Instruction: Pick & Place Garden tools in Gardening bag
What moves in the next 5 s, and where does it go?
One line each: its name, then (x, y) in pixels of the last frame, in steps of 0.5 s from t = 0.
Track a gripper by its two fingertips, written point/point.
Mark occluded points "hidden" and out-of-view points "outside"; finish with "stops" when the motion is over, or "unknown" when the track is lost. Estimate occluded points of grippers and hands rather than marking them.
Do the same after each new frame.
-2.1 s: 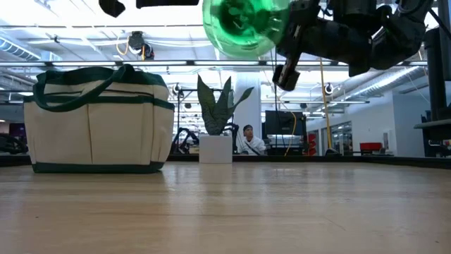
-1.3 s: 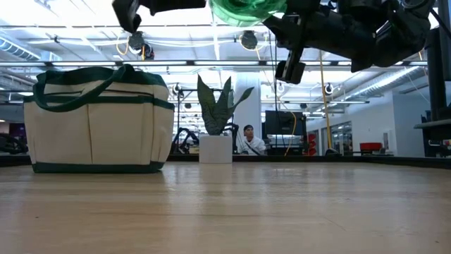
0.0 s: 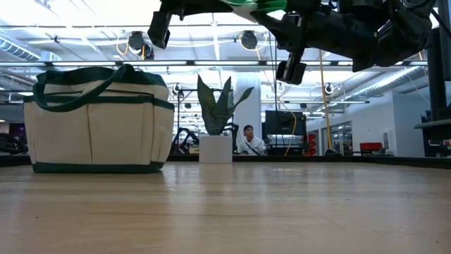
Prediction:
green spray bottle: (248, 0) (247, 0) (244, 1) (241, 1) (233, 11) (216, 13) (198, 13) (182, 6) (170, 8) (152, 25) (128, 46)
robot's left gripper: outside/(232, 5) (233, 0)/(231, 7) (230, 2)/(228, 9) (223, 14)/(221, 20) (212, 36)/(210, 41) (198, 41)/(195, 46) (172, 38)/(169, 41) (163, 40)/(160, 42) (139, 38)/(135, 38) (116, 53)/(112, 53) (89, 64)/(85, 63)
robot's right gripper: (253, 6)/(251, 15) (252, 4)/(248, 22) (250, 11)/(246, 33) (250, 17)/(245, 39) (249, 24)/(245, 45) (247, 28)/(244, 48) (247, 29)/(244, 49) (250, 26)/(245, 46) (250, 26)/(246, 46) (250, 31)/(246, 51) (250, 32)/(246, 52)

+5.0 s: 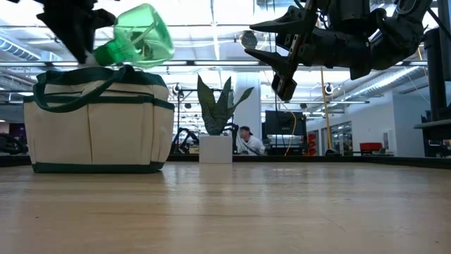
green spray bottle: (128, 46) (111, 56) (110, 66) (108, 77) (107, 83) (116, 83) (109, 78) stops
robot's left gripper: (89, 64)/(85, 63) (62, 67)/(58, 66) (61, 72)/(56, 71) (60, 90)/(55, 89) (60, 98)/(53, 97) (58, 96)/(39, 94) (45, 84)/(30, 81) (66, 63)/(54, 57) (116, 58)/(108, 55) (139, 51)/(133, 49) (139, 45)/(132, 41)

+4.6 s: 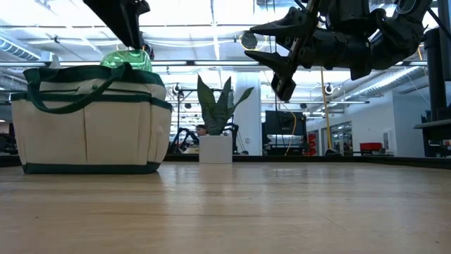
green spray bottle: (109, 78) (110, 81) (107, 86) (102, 88) (79, 86) (78, 78) (77, 86) stops
cream and green gardening bag: (92, 120) (92, 120) (87, 120) (80, 120) (59, 119) stops
robot's left gripper: (138, 50)/(131, 47) (138, 50)/(131, 46) (132, 72)/(126, 69) (125, 72)/(118, 69) (104, 68)/(96, 64) (89, 50)/(82, 44) (77, 67)/(69, 64) (79, 72)/(71, 68) (79, 82)/(71, 79) (80, 86)/(72, 83) (77, 86)/(68, 84)

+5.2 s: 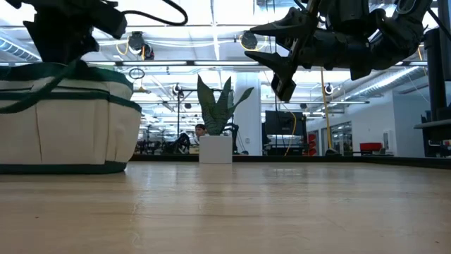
green spray bottle: (76, 87) (87, 86) (98, 85) (109, 83) (113, 82) (117, 80) stops
cream and green gardening bag: (56, 119) (67, 119) (78, 119) (88, 119) (95, 119) (100, 119) stops
robot's left gripper: (64, 87)/(56, 84) (63, 100)/(53, 98) (67, 104)/(57, 102) (96, 107)/(84, 104) (109, 112)/(97, 108) (107, 96)/(94, 91) (101, 76)/(86, 68) (103, 50)/(87, 39) (99, 45)/(86, 37) (98, 25)/(97, 24) (97, 1)/(96, 1)
robot's right gripper: (250, 35)/(246, 55) (250, 35)/(246, 55) (250, 35)/(246, 55) (250, 33)/(246, 52) (250, 30)/(246, 50) (250, 30)/(246, 50) (250, 30)/(246, 50) (250, 30)/(246, 50) (253, 21)/(248, 38) (250, 31)/(250, 31) (261, 1)/(261, 2)

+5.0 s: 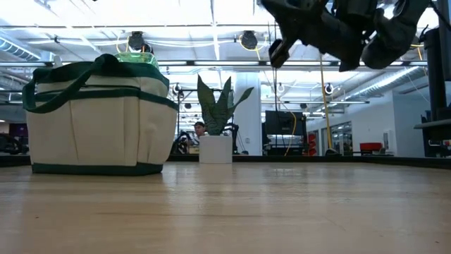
robot's left gripper: (97, 1)/(96, 1) (98, 3)/(98, 3) (91, 5)/(91, 5) (84, 9)/(83, 8) (91, 18)/(90, 18) (100, 23)/(99, 22) (105, 32)/(104, 32) (108, 40)/(108, 40) (110, 49)/(109, 49) (111, 60)/(110, 59) (111, 62)/(110, 62)
robot's right gripper: (261, 1)/(261, 2) outside (291, 14)/(291, 14) (300, 18)/(300, 18) (309, 15)/(309, 15) (311, 22)/(311, 22) (324, 35)/(324, 35) (332, 47)/(332, 47) (339, 53)/(339, 53) (345, 55)/(345, 55) (346, 56)/(346, 56)

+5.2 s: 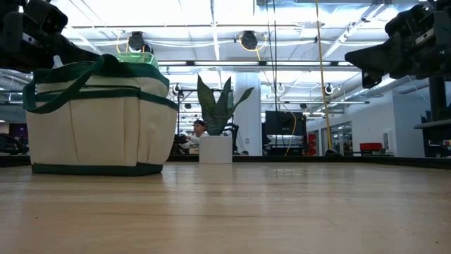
robot's right gripper: (346, 58)/(346, 58) (347, 66)/(347, 66) (348, 79)/(348, 79) stops

